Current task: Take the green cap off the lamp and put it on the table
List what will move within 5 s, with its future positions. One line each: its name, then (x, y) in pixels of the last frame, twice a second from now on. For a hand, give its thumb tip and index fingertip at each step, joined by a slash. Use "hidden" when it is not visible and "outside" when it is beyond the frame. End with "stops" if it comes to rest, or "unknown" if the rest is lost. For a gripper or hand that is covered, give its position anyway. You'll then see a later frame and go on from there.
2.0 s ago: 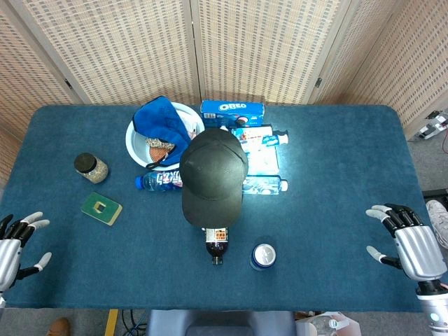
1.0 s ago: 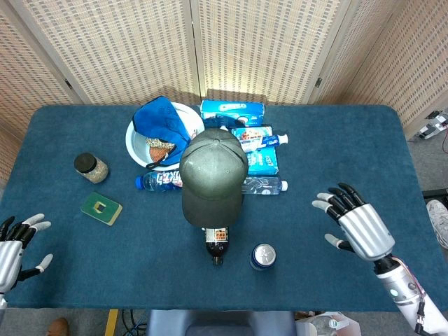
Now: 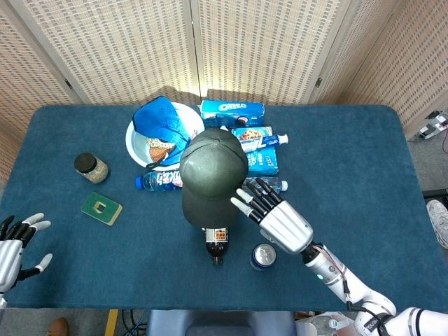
dark green baseball cap: (213, 177) (213, 177) (214, 177) (215, 177) (216, 175) (215, 169) (214, 166) (213, 158) (209, 141) (214, 107) (253, 86)
right robot hand: (261, 231)/(232, 200) (242, 228)/(212, 203) (228, 224)/(200, 202) (218, 222)/(191, 200) (213, 217)/(189, 198) (209, 206)/(196, 194) (210, 198)/(203, 190) (213, 181)/(204, 172) (218, 149)/(211, 139) (220, 119)/(213, 107) (261, 100)/(255, 87)

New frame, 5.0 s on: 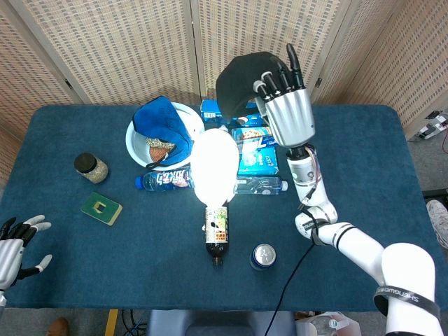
dark green baseball cap: (253, 86) (296, 112) (307, 134) (305, 152) (305, 165) (309, 172) (312, 183) (311, 186) (308, 187) (306, 190) (312, 196)
left robot hand: (50, 255)/(50, 224) (52, 255)/(51, 223) (54, 254)/(54, 223) (55, 255)/(55, 224) (55, 255)/(55, 224) (53, 255)/(54, 225) (55, 256)/(57, 225) (59, 257)/(61, 226) stops
right robot hand: (261, 100)/(255, 87) (305, 125)/(302, 111) (315, 144)/(311, 133) (311, 167)/(306, 156) (309, 187)/(303, 173) (311, 192)/(301, 162) (309, 209)/(297, 178) (305, 215)/(291, 188) (295, 217)/(279, 192) (290, 221)/(272, 198) (304, 229)/(287, 204)

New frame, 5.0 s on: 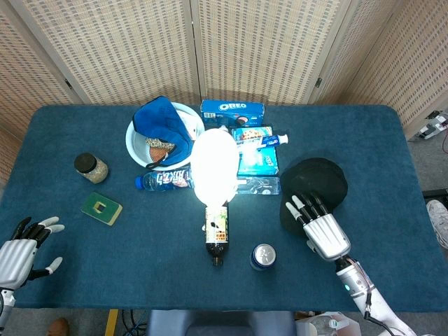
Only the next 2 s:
left robot hand: (61, 258)/(63, 227) (59, 258)/(62, 226) (57, 255)/(59, 224) (51, 255)/(50, 223) (43, 255)/(40, 224)
right robot hand: (304, 229)/(287, 204) (308, 234)/(291, 206) (342, 234)/(335, 189) (363, 241)/(361, 193) (368, 249)/(366, 199)

